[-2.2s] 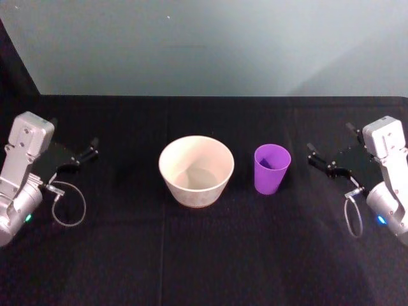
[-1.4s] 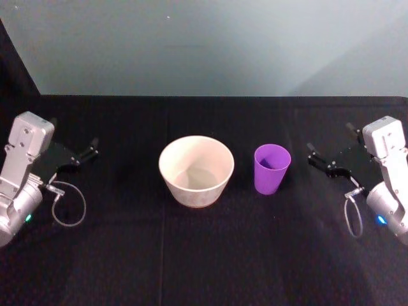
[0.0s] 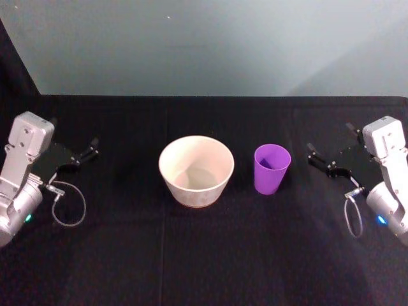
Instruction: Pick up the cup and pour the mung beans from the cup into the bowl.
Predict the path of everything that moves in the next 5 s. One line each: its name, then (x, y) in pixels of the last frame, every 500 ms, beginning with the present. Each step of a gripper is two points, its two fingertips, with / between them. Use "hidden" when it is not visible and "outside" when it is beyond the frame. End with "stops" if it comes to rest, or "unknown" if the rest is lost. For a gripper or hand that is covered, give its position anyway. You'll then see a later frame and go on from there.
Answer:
purple cup: (271, 168) (271, 168) (271, 168) (271, 168) (271, 168) (271, 168) (271, 167) (272, 157) (276, 137) stops
robot's right gripper: (310, 148)/(347, 129) (307, 172)/(342, 151) (277, 199)/(310, 174) (260, 187)/(293, 165) (254, 178)/(288, 159) (250, 175)/(282, 158) (253, 173)/(279, 160) (257, 158)/(282, 146) (259, 141)/(284, 129) stops

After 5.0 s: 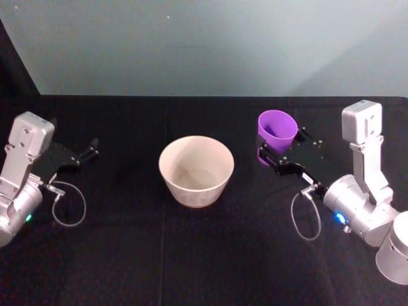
purple cup: (275, 136) (275, 136) (275, 136) (275, 136) (275, 136) (275, 136) (275, 137) (262, 136) (247, 134) (234, 133) (225, 133)
robot's right gripper: (258, 141)/(284, 129) (259, 141)/(284, 129) (259, 141)/(284, 129) (259, 141)/(284, 128) (259, 141)/(284, 128) (259, 141)/(284, 128) (259, 141)/(284, 128) (245, 144)/(269, 124) (236, 149)/(253, 123) (228, 149)/(238, 119) (222, 147)/(226, 117)

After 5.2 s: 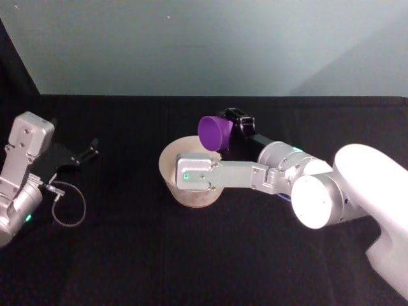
mung beans: hidden hidden (209, 149) (207, 150) (204, 150) (202, 153) (200, 161) (199, 167) (198, 170) (198, 173) (197, 174)
robot's right gripper: (219, 147)/(221, 117) (220, 148)/(217, 119) (215, 153)/(209, 125) (211, 150)/(203, 122) (213, 150)/(204, 122) (214, 151)/(204, 123) (215, 152)/(205, 124) (215, 153)/(205, 126) (219, 154)/(209, 127) (223, 153)/(213, 126) (223, 154)/(213, 127)

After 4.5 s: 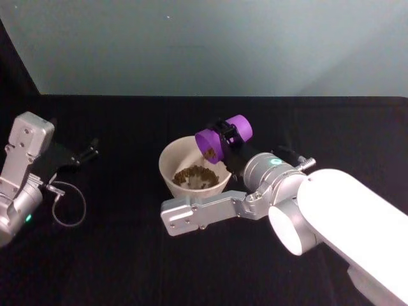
purple cup: (223, 138) (224, 139) (223, 138) (222, 138) (221, 136) (220, 132) (248, 127) (270, 126) (270, 142) (270, 158) (269, 162)
robot's right gripper: (223, 153)/(213, 126) (223, 154)/(213, 127) (223, 154)/(212, 127) (224, 152)/(210, 128) (225, 149)/(206, 129) (221, 146)/(206, 123) (244, 130)/(256, 101) (260, 137)/(284, 117) (255, 152)/(278, 140) (255, 162)/(277, 150) (251, 160)/(283, 144)

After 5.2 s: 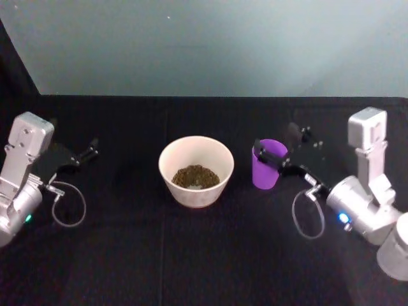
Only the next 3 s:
robot's right gripper: (256, 146)/(289, 129) (287, 112)/(326, 94) (316, 122)/(355, 108) (317, 151)/(354, 140) (315, 154)/(351, 142) stops

